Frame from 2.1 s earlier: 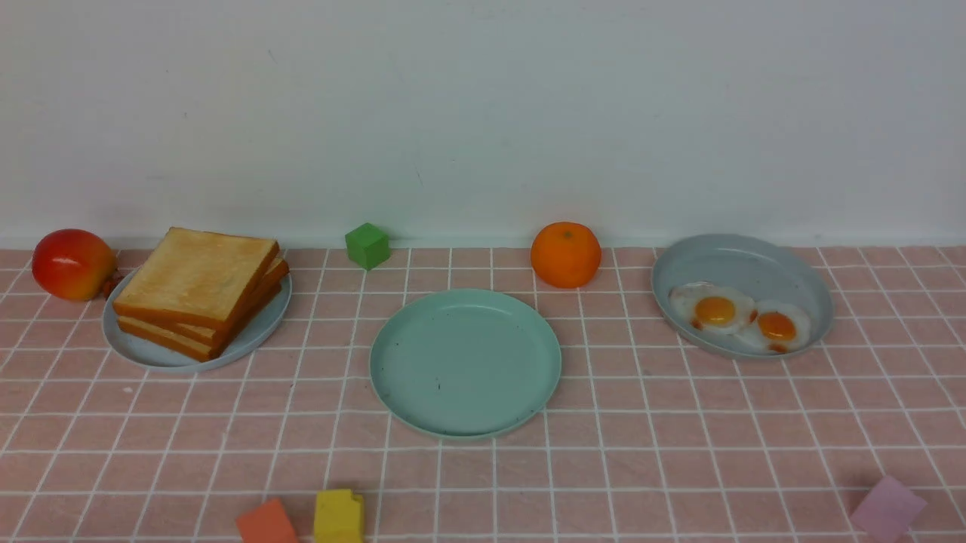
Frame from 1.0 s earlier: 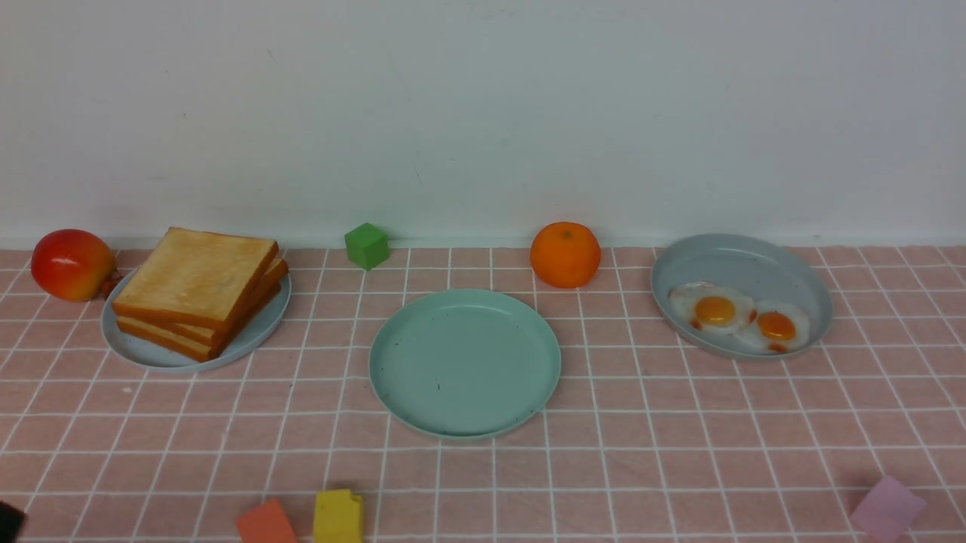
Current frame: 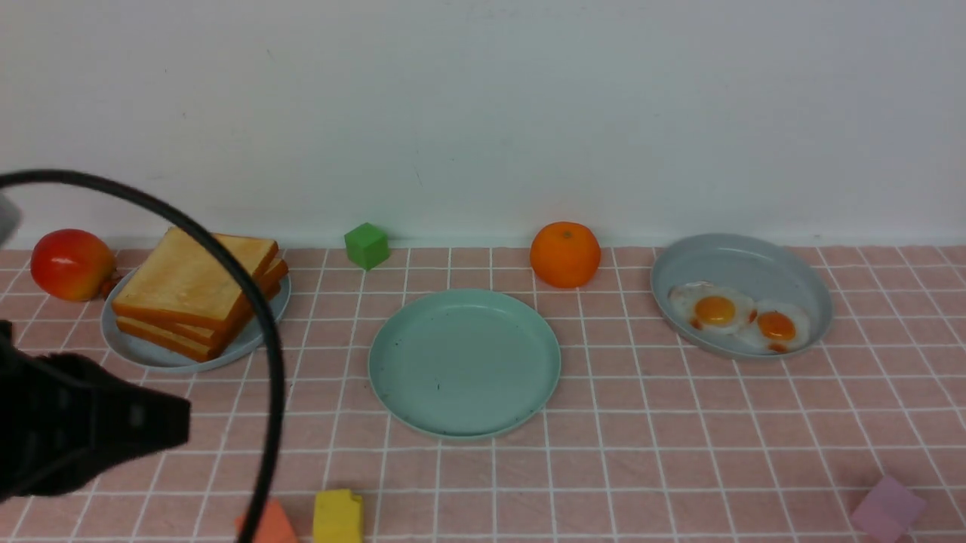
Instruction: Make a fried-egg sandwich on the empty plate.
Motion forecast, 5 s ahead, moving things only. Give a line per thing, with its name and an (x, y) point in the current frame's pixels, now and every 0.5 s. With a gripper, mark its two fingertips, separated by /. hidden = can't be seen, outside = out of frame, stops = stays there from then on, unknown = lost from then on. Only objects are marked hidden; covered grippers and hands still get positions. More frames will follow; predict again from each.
toast slice: (198, 278) (198, 278) (198, 278) (196, 277) (187, 273) (202, 240) (314, 256) (450, 347) (455, 354) (463, 364) (466, 368)
robot's left gripper: (178, 419)/(178, 419) (218, 411)/(218, 411) (226, 266)/(226, 266) (224, 266)/(265, 278) (215, 269)/(247, 284) (228, 256)/(244, 263) (378, 235)/(390, 242) (503, 345)/(513, 354) (493, 347)/(509, 362) (482, 349)/(506, 372) (493, 248)/(516, 258)

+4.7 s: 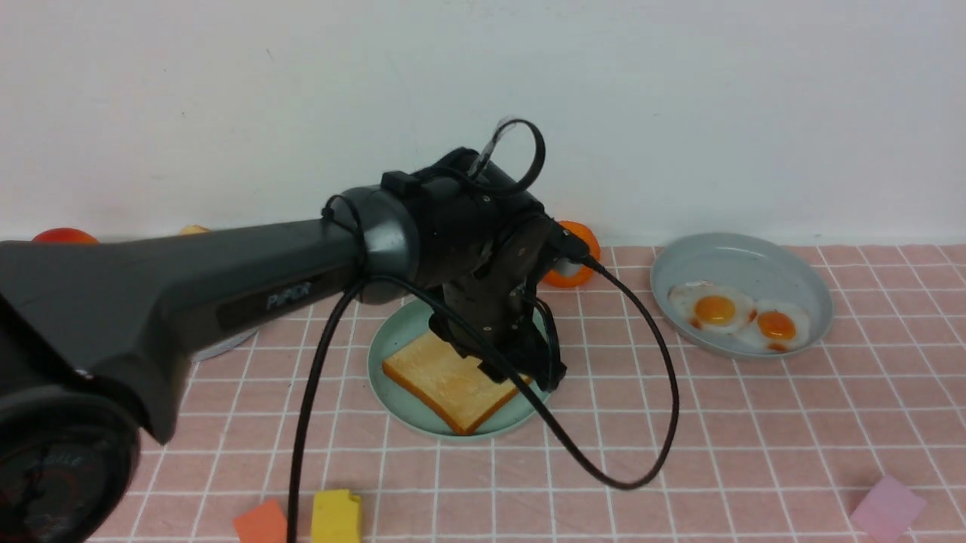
fried egg: (711, 309) (711, 309) (711, 309) (711, 309) (711, 309) (711, 309) (682, 310) (608, 313) (535, 315) (450, 335) (459, 354)
robot's left gripper: (477, 350)/(505, 374) (468, 150)/(468, 150) (113, 372)/(113, 372) (79, 372)/(79, 372) (98, 374)/(98, 374) (99, 374)/(99, 374) (99, 374)/(99, 374) (99, 374)/(99, 374) (90, 419)/(90, 419) (68, 408)/(69, 409) (67, 408)/(69, 409)
robot's right gripper: outside (885, 367)/(903, 355) (794, 289)/(812, 287) (742, 296)/(778, 305) (722, 296)/(755, 305) (721, 296)/(755, 306) (729, 299)/(745, 304) (743, 262)/(750, 264) (697, 204)/(703, 206) (471, 299)/(477, 301) (475, 322)/(481, 324)

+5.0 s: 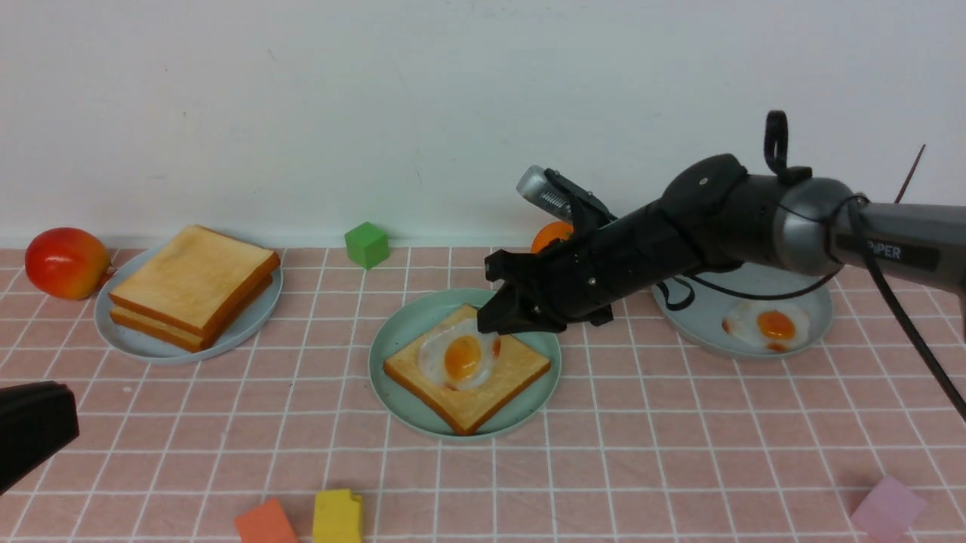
toast slice: (195, 282) (195, 282) (195, 282) (195, 282) (195, 282) (195, 282) (194, 280) (197, 272) (217, 238) (336, 277) (452, 336)
robot's left gripper: (67, 408)/(69, 409) (67, 408)/(71, 410) (185, 497)/(189, 499) (216, 324)/(216, 324) (209, 264)/(238, 273) (192, 272)/(239, 291) (201, 288)/(245, 308) (216, 292)/(228, 297) (202, 240)/(210, 242) (429, 305)/(437, 310) (467, 347)/(472, 353)
robot's right gripper: (475, 322)/(481, 324) (486, 312)/(519, 324) (749, 245)/(766, 242) outside outside outside outside outside outside outside outside

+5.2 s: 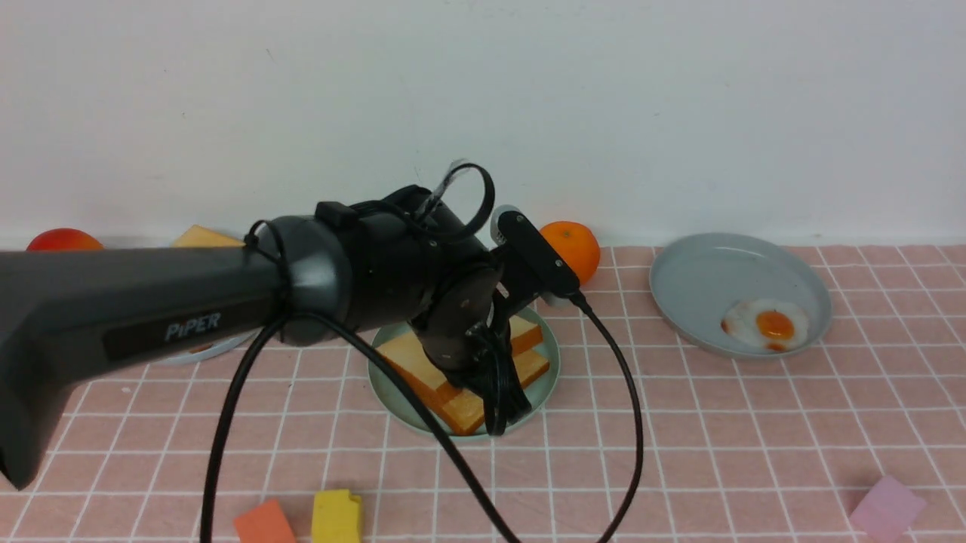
robot's left gripper: (476, 362)/(481, 368) (484, 369)/(489, 375) (487, 383)/(491, 389) (482, 376)/(498, 395) (483, 377)/(503, 400) (488, 322)/(526, 357) (315, 239)/(315, 239) outside (143, 541)/(143, 541) outside outside

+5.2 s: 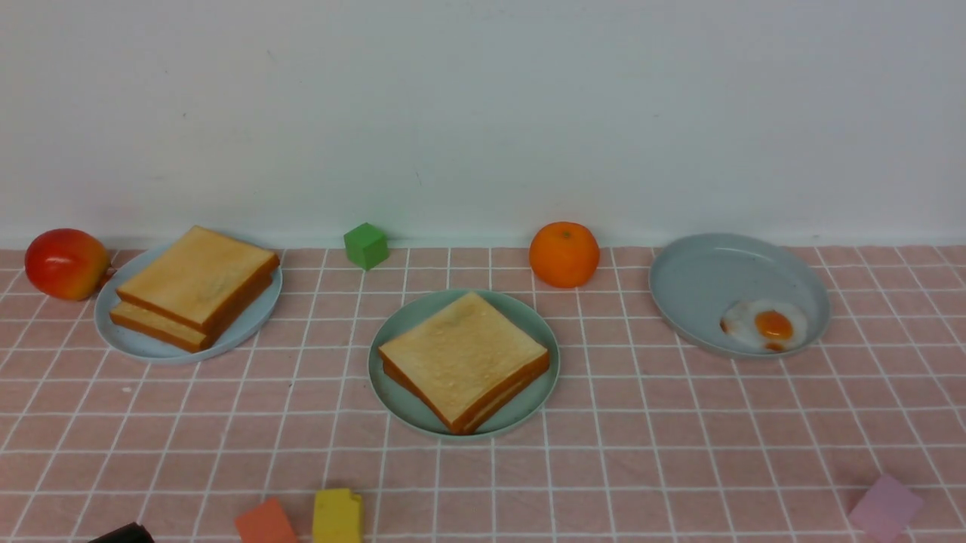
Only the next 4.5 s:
robot's left gripper: outside outside outside outside (130, 534)/(136, 538) outside outside stops

